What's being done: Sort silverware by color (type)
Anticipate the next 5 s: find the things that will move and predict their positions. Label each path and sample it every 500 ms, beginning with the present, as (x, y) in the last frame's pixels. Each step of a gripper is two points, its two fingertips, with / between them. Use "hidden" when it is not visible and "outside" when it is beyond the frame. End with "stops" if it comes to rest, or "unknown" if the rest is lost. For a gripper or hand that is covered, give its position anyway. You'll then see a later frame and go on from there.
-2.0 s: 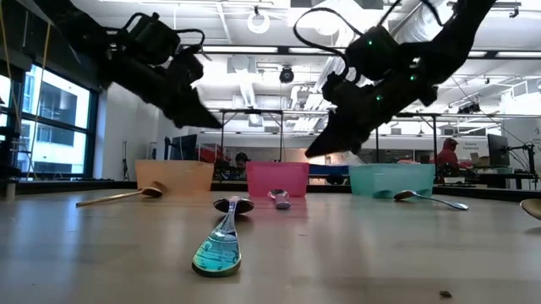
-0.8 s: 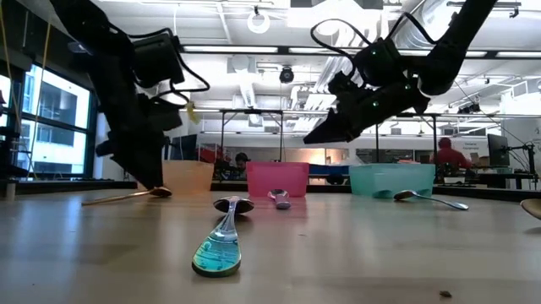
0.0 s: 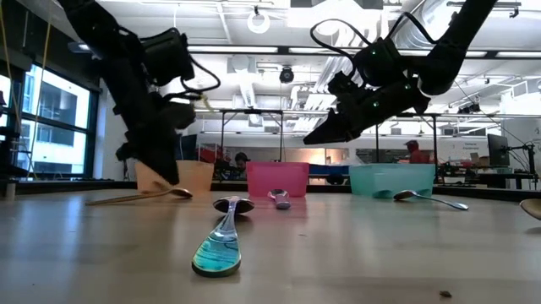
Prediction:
gold spoon: (144, 196) (144, 196) (144, 196) (165, 180) (219, 140) (262, 128) (276, 154) (274, 172) hidden hidden hidden
robot's left gripper: (174, 183)/(174, 183) (201, 158)/(201, 158) (163, 180)/(170, 179) (172, 196)/(173, 196) (240, 128)/(240, 128) (276, 115)/(276, 114) (282, 144)/(282, 144) (279, 151)/(281, 150) (279, 145)/(281, 144) (278, 118)/(278, 118) (253, 116)/(253, 116)
robot's right gripper: (304, 141)/(304, 142) (304, 141)/(304, 141) (304, 141)/(304, 141) (304, 141)/(304, 141) (304, 140)/(304, 140) (303, 138)/(303, 138) (303, 138)/(303, 138) (303, 138)/(303, 138) (303, 138)/(303, 138) (306, 146)/(306, 146) (344, 164)/(345, 165)

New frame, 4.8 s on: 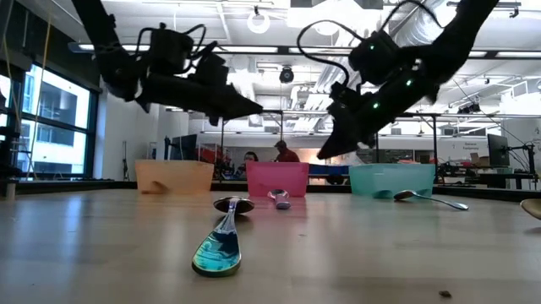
silver spoon: (429, 199) (429, 199) (429, 199) (384, 199) (366, 200) (366, 200) (354, 191) (335, 175) (305, 127) (273, 72) (271, 66)
robot's left gripper: (261, 109)/(261, 109) (252, 115)/(252, 115) (253, 115)/(253, 115) (253, 113)/(253, 113) (253, 112)/(253, 111) (254, 113)/(254, 110) (253, 118)/(253, 115) (251, 125)/(251, 121) (256, 123)/(255, 114) (278, 87)/(277, 74) (282, 73)/(282, 69)
robot's right gripper: (317, 157)/(317, 157) (404, 174)/(416, 175) (407, 199)/(418, 199) (372, 186)/(372, 186) (326, 143)/(326, 143) (344, 190)/(352, 193) (353, 205)/(356, 205) (322, 181)/(322, 181) (282, 118)/(282, 118) (266, 60)/(266, 60) (264, 51)/(264, 51)

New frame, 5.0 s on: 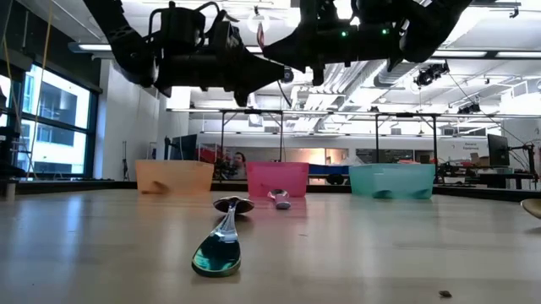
silver spoon: (271, 66) (260, 72) (225, 113) (189, 154) (161, 187) stops
robot's left gripper: (282, 73)/(282, 69) (273, 83)/(273, 83) (202, 128)/(202, 127) (177, 166)/(177, 166) (178, 154)/(181, 153) (208, 118)/(209, 118) (216, 101)/(216, 101) (219, 97)/(219, 97) (222, 91)/(222, 91) stops
robot's right gripper: (264, 51)/(264, 51) (264, 56)/(266, 59) (270, 85)/(271, 87) (271, 88)/(271, 88) (271, 89)/(271, 89) (270, 90)/(270, 90) (273, 99)/(273, 99) (277, 109)/(277, 109) (294, 132)/(294, 132) (325, 163)/(326, 163) (337, 154)/(346, 157)

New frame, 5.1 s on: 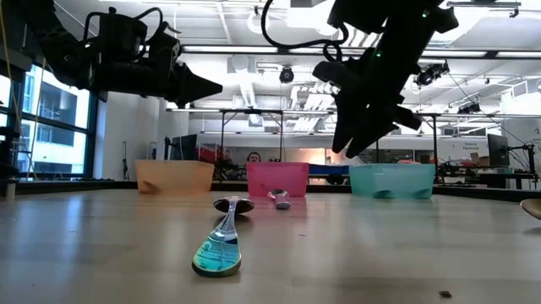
gold spoon: (533, 209) (533, 209) (533, 209) (531, 209) (526, 210) (522, 211) (519, 211) (521, 211) (499, 210) (390, 187) (282, 154)
robot's left gripper: (222, 88)/(222, 88) (222, 88)/(222, 88) (222, 89)/(222, 89) (221, 92)/(221, 92) (221, 94)/(221, 94) (221, 95)/(221, 95) stops
robot's right gripper: (336, 152)/(347, 156) (369, 163)/(384, 167) (443, 172)/(465, 176) outside outside outside outside outside outside (365, 183)/(365, 183) (268, 122)/(268, 122)

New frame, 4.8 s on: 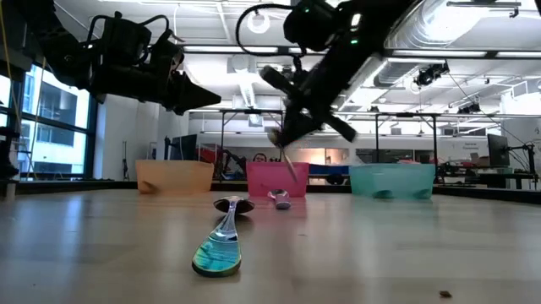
gold spoon: (283, 154) (280, 155) (279, 165) hidden hidden hidden hidden hidden hidden hidden hidden
gray-handled spoon: (280, 199) (280, 199) (280, 199) (280, 199) (280, 199) (280, 199) (288, 200) (299, 183) (316, 187) (325, 197) (325, 197)
robot's left gripper: (220, 99)/(220, 99) (220, 99)/(220, 99) (220, 101)/(220, 101) (219, 103)/(219, 103) (218, 111)/(218, 111) (217, 114)/(217, 114) (217, 113)/(217, 113) (217, 114)/(217, 114) (216, 117)/(216, 117) (214, 121)/(214, 121) (214, 122)/(214, 122)
robot's right gripper: (281, 149)/(281, 149) (273, 117)/(273, 117) (276, 160)/(276, 160) (270, 158)/(274, 159) (254, 136)/(255, 136) (281, 168)/(287, 170) (278, 198)/(291, 200) (288, 200)/(290, 200) (328, 136)/(328, 136) (321, 138)/(324, 138) (326, 193)/(322, 190)

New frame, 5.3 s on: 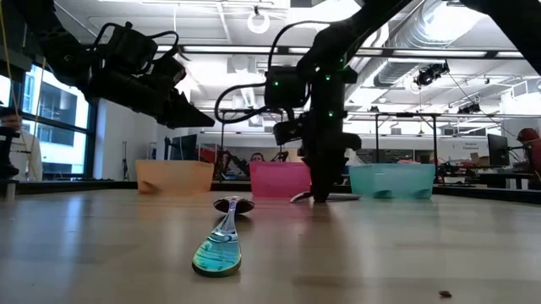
gray-handled spoon: (325, 197) (331, 197) (319, 190) (317, 197) (317, 197) (317, 196) (317, 190) (349, 145) (377, 148) (389, 179) (391, 187)
robot's left gripper: (214, 123)/(214, 123) (213, 124)/(213, 124) (209, 131)/(209, 131) (209, 131)/(209, 131) (209, 131)/(209, 131) (209, 132)/(209, 132) (208, 132)/(208, 132) (207, 135)/(207, 135) stops
robot's right gripper: (322, 205)/(319, 204) (321, 205)/(321, 205) (305, 163)/(305, 163) (313, 138)/(313, 138) (305, 189)/(311, 188) (309, 203)/(310, 202) (308, 193)/(309, 193) (335, 140)/(335, 140) (371, 140)/(371, 140) (380, 178)/(380, 178) (363, 155)/(367, 154)

